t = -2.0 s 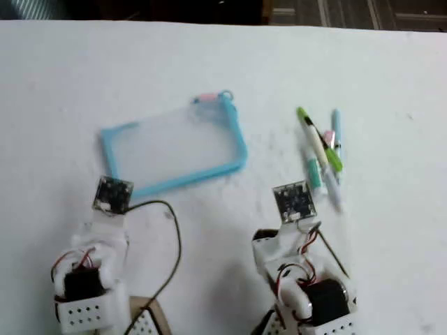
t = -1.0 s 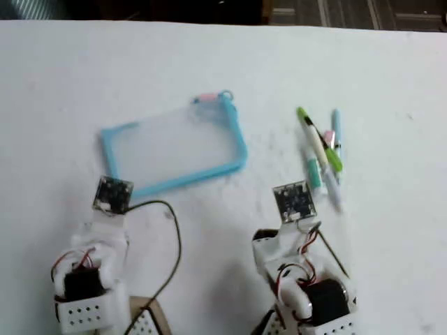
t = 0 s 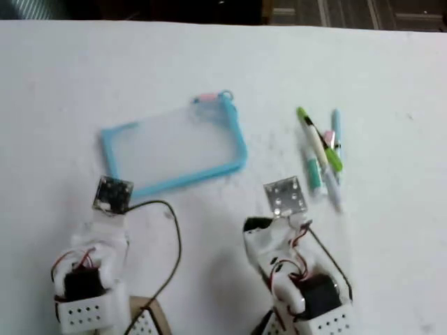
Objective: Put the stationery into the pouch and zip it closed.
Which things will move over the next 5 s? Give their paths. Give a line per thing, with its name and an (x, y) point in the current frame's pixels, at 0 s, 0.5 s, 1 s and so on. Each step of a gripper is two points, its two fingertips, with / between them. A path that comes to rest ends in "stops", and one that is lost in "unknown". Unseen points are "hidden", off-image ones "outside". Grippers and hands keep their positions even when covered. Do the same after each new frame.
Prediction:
clear zip pouch with blue trim: (175, 147) (175, 147) (175, 147) (175, 147) (175, 147) (172, 148) (165, 149) (160, 150) stops
left gripper: (105, 230)/(113, 232) (105, 230)/(113, 232) (105, 230)/(113, 232) (105, 230)/(113, 231) (105, 229)/(113, 230) (94, 214)/(103, 215) (82, 178)/(96, 177) (87, 155)/(106, 152) (87, 151)/(108, 149) (89, 151)/(107, 151) (93, 149)/(108, 154)
right gripper: (256, 220)/(267, 219) (250, 185)/(260, 183) (231, 155)/(241, 151) (225, 151)/(236, 146) (218, 148)/(231, 141) (218, 154)/(231, 143) (222, 149)/(234, 135) (225, 139)/(237, 126) (232, 135)/(244, 124) (232, 122)/(245, 115) (226, 115)/(239, 114)

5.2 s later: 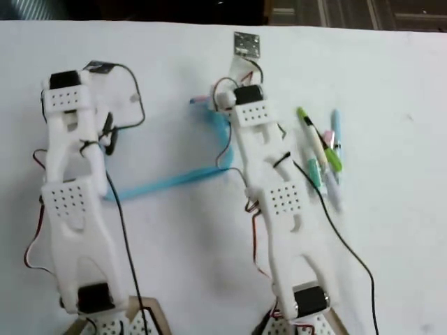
clear zip pouch with blue trim: (161, 151) (159, 157) (156, 166) (151, 172) (149, 172) (146, 172) (143, 172) (150, 171) (161, 170) (170, 154) (173, 134)
left gripper: (96, 147)/(110, 154) (96, 146)/(109, 153) (96, 145)/(109, 152) (92, 145)/(105, 153) (80, 151)/(92, 158) (79, 155)/(87, 161) (78, 156)/(85, 161) (95, 142)/(102, 146) (124, 117)/(132, 121) (150, 83)/(158, 84) (66, 50)/(75, 50)
right gripper: (223, 115)/(236, 117) (227, 129)/(237, 129) (231, 149)/(239, 146) (233, 158)/(238, 154) (238, 162)/(241, 154) (237, 161)/(236, 152) (234, 161)/(233, 153) (236, 167)/(238, 161) (241, 174)/(246, 171) (254, 144)/(261, 141) (209, 99)/(216, 96)

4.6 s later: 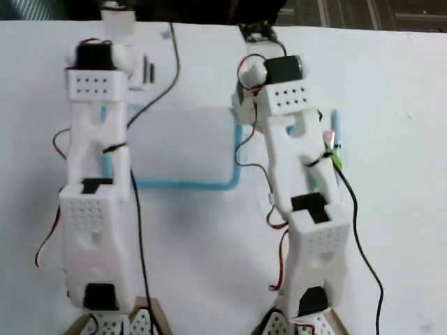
clear zip pouch with blue trim: (170, 147) (173, 131) (150, 138) (130, 144) (123, 146) (116, 149) (119, 147) (125, 144) stops
left gripper: (145, 71)/(153, 72) (46, 45)/(55, 44) outside outside (7, 102)/(13, 107) (29, 92)/(36, 96) (66, 89)/(73, 93) (77, 85)/(84, 91) (87, 88)/(94, 94) (88, 97)/(96, 104) (79, 79)/(87, 86)
right gripper: (259, 130)/(265, 128) (197, 91)/(203, 88) (150, 108)/(156, 104) (111, 121)/(116, 115) (102, 121)/(108, 115) (93, 125)/(99, 120) (99, 122)/(105, 117) (112, 116)/(117, 112) (117, 112)/(122, 108) stops

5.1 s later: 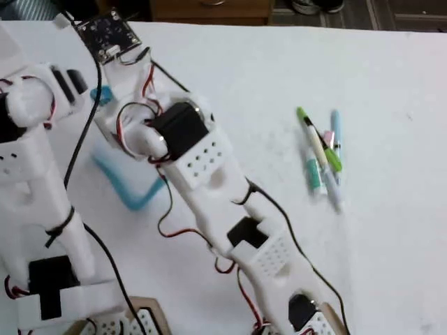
clear zip pouch with blue trim: (128, 142) (128, 143) (125, 144) (125, 144) (125, 142) (124, 140) (106, 134) (89, 129) (86, 131) (81, 136) (80, 138)
left gripper: (78, 74)/(85, 81) (98, 80)/(107, 87) (90, 86)/(98, 92) (95, 84)/(101, 90) (96, 78)/(101, 82) (97, 71)/(101, 74) (67, 69)/(71, 72) (36, 68)/(39, 72) (39, 69)/(43, 73) (45, 71)/(48, 74) (47, 71)/(50, 74)
right gripper: (116, 113)/(122, 108) (115, 114)/(121, 109) (111, 118)/(116, 113) (110, 118)/(116, 113) (117, 116)/(122, 111) (132, 121)/(138, 117) (150, 137)/(155, 132) (161, 144)/(166, 139) (180, 121)/(190, 114) (223, 121)/(239, 112) (183, 138)/(206, 125)

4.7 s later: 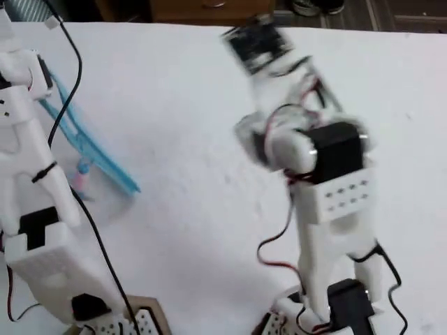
clear zip pouch with blue trim: (80, 138) (80, 138) (81, 138) (86, 137) (96, 140) (104, 144) (121, 142) (136, 137) (146, 134) (148, 131) (153, 117)
left gripper: (47, 71)/(50, 75) (46, 70)/(50, 74) (46, 70)/(50, 74) (51, 80)/(54, 84) (71, 111)/(72, 117) (72, 127)/(71, 136) (68, 127)/(67, 136) (68, 115)/(69, 124) (103, 90)/(103, 100) (118, 83)/(117, 91) (115, 71)/(116, 77)
right gripper: (244, 130)/(261, 119) (143, 143)/(168, 128) (66, 150)/(95, 134) (81, 138)/(98, 131) (95, 153)/(102, 144) (114, 148)/(120, 142) (141, 144)/(147, 138) (154, 141)/(160, 136) (163, 145)/(168, 139) (165, 143)/(171, 137) (177, 127)/(184, 121)

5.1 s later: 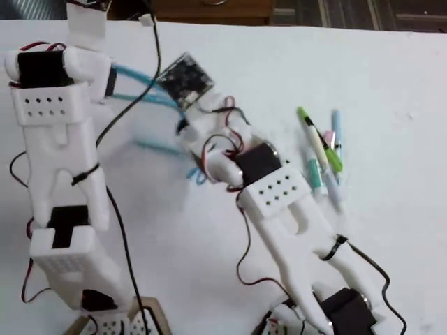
green and black pen: (321, 140) (321, 140) (321, 140) (316, 140) (305, 140) (308, 138) hidden hidden (288, 131) stops
teal and white glue stick: (314, 172) (314, 172) (314, 172) (309, 173) (298, 174) (297, 174) hidden hidden (295, 176) stops
right gripper: (180, 124)/(186, 118) (228, 131)/(240, 125) (276, 139)/(294, 131) (303, 146)/(323, 138) (299, 152)/(315, 144) (302, 134)/(316, 129) (289, 134)/(304, 131) (265, 142)/(284, 136) (256, 134)/(279, 126) (256, 131)/(281, 125) (263, 125)/(284, 120)

